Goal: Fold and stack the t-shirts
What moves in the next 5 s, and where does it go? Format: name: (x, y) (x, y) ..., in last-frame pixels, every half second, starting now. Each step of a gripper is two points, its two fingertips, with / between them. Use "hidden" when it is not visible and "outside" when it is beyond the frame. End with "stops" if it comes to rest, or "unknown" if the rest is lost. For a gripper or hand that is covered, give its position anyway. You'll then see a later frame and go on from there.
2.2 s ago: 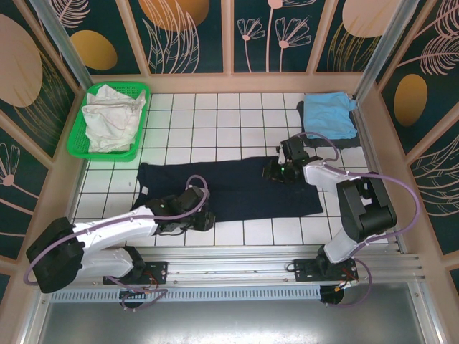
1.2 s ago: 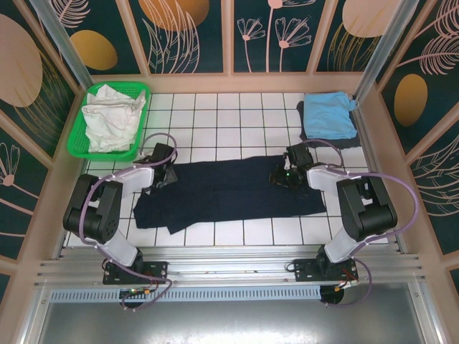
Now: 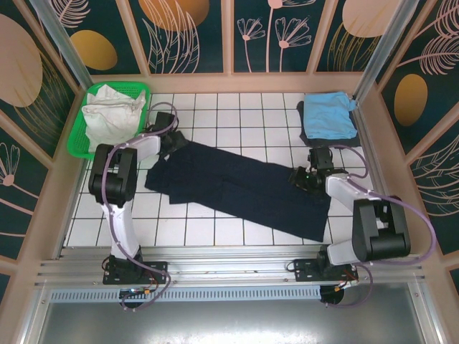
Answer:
dark navy t-shirt: (240, 186) (239, 181) (238, 176) (230, 174) (221, 176) (214, 176) (216, 171) stops
robot's left gripper: (167, 150)/(180, 142) (167, 133)/(181, 126) (192, 137)/(202, 133) (206, 113)/(219, 106) (199, 116)/(215, 105) (220, 115)/(234, 105) (226, 115)/(242, 106) (186, 154)/(205, 149) (174, 212)/(185, 207) (174, 229)/(183, 226) (165, 235)/(174, 232)
robot's right gripper: (293, 180)/(299, 184) (283, 185)/(290, 188) (279, 178)/(285, 180) (248, 198)/(257, 199) (250, 197)/(257, 197) (225, 213)/(232, 213) (240, 222)/(250, 223) (239, 236)/(249, 235) (240, 237)/(248, 236) (233, 242)/(235, 242) (236, 235)/(236, 235)

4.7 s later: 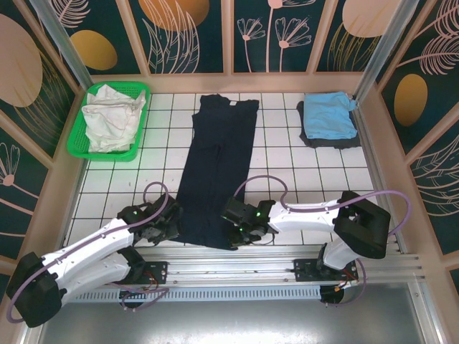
dark navy t-shirt: (217, 173) (217, 171) (217, 170) (220, 156) (223, 143) (223, 140) (223, 140) (222, 140) (235, 156) (234, 163) (234, 164)
robot's left gripper: (165, 233)/(176, 229) (167, 236)/(174, 234) (179, 231)/(179, 231) (190, 195)/(190, 195) (196, 149)/(196, 149) (196, 139)/(196, 139) (185, 130)/(199, 127) (184, 170)/(195, 167) (201, 187)/(202, 186) (198, 202)/(207, 199) (196, 207)/(205, 204)
robot's right gripper: (233, 242)/(234, 242) (237, 233)/(237, 233) (237, 229)/(238, 229) (244, 196)/(244, 196) (252, 157)/(252, 157) (251, 149)/(252, 149) (254, 137)/(261, 138) (235, 165)/(241, 165) (245, 187)/(252, 187) (255, 195)/(267, 197) (259, 209)/(271, 212)

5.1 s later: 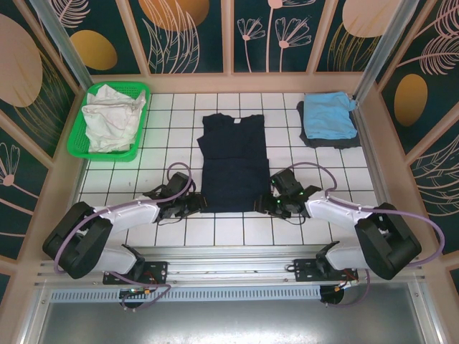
dark navy t-shirt: (234, 164) (234, 164) (233, 160) (232, 156) (232, 150) (233, 144) (232, 140) (231, 140) (233, 140) (232, 152) (232, 159)
robot's left gripper: (196, 207)/(204, 205) (198, 207)/(207, 204) (204, 207)/(209, 205) (218, 198)/(218, 198) (217, 177)/(217, 177) (207, 149)/(207, 149) (201, 126)/(202, 126) (194, 123)/(205, 117) (202, 126)/(211, 122) (207, 120)/(216, 116) (193, 122)/(203, 118)
robot's right gripper: (258, 208)/(268, 211) (259, 206)/(263, 207) (260, 205)/(261, 205) (263, 190)/(263, 190) (260, 156)/(260, 156) (257, 137)/(257, 137) (254, 116)/(255, 116) (251, 105)/(267, 113) (235, 130)/(248, 131) (233, 168)/(249, 168) (249, 146)/(268, 148)

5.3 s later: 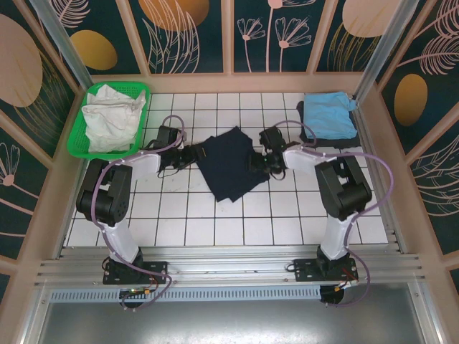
dark navy t-shirt: (232, 164) (226, 173) (226, 173) (235, 166) (251, 152) (278, 140) (305, 128) (323, 119) (327, 115) stops
robot's right gripper: (251, 167)/(266, 168) (252, 173)/(266, 176) (245, 164)/(257, 167) (244, 165)/(248, 166) (263, 136)/(264, 136) (323, 89)/(323, 89) (336, 100)/(336, 100) (346, 102)/(347, 102) (347, 95)/(348, 95) (348, 102)/(365, 103) (323, 103)/(346, 103)

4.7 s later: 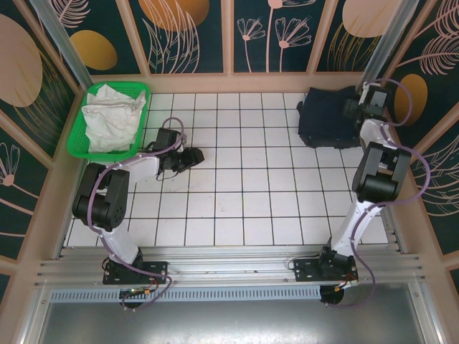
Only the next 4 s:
robot's left gripper: (192, 163)/(202, 158) (193, 167)/(202, 162) (193, 167)/(203, 162) (192, 167)/(203, 162) (167, 142)/(188, 135) (125, 169)/(151, 162) (129, 156)/(155, 152) (119, 156)/(145, 151) (120, 157)/(146, 153)
robot's right gripper: (350, 105)/(371, 108) (321, 100)/(343, 101) (325, 111)/(347, 113) (314, 105)/(336, 106) (318, 106)/(345, 107) (313, 159)/(338, 163) (311, 154)/(335, 159) (316, 155)/(340, 161) (316, 155)/(340, 161)

